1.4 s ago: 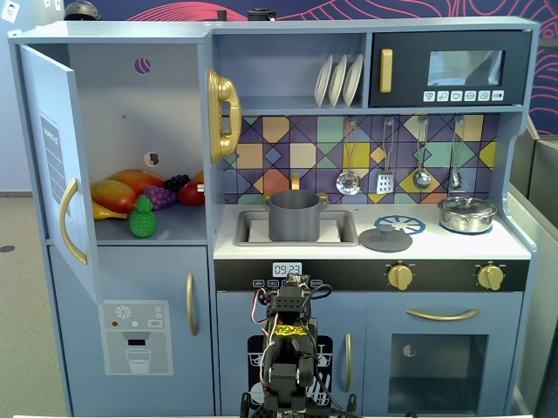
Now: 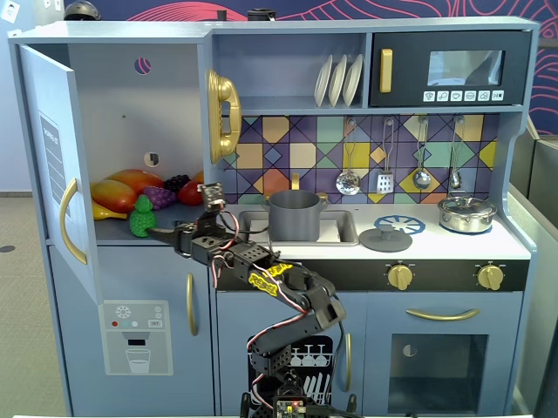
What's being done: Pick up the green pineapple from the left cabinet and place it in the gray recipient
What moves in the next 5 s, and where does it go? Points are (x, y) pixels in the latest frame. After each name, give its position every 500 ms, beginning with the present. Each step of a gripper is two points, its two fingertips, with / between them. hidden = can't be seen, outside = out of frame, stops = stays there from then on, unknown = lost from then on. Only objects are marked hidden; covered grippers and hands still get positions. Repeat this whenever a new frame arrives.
green toy pineapple: (142, 218) (142, 218) (142, 218) (140, 211) (164, 167) (226, 136) (274, 138) hidden hidden hidden (298, 219)
black robot gripper: (146, 231)/(153, 229) (124, 229)/(160, 215) (123, 226)/(157, 214) (125, 217)/(153, 209) (149, 170)/(176, 166) (209, 135)/(239, 137) (264, 150)/(290, 150) (284, 180)/(304, 180) (285, 213)/(301, 213) (287, 246)/(297, 246) (288, 278)/(293, 278)

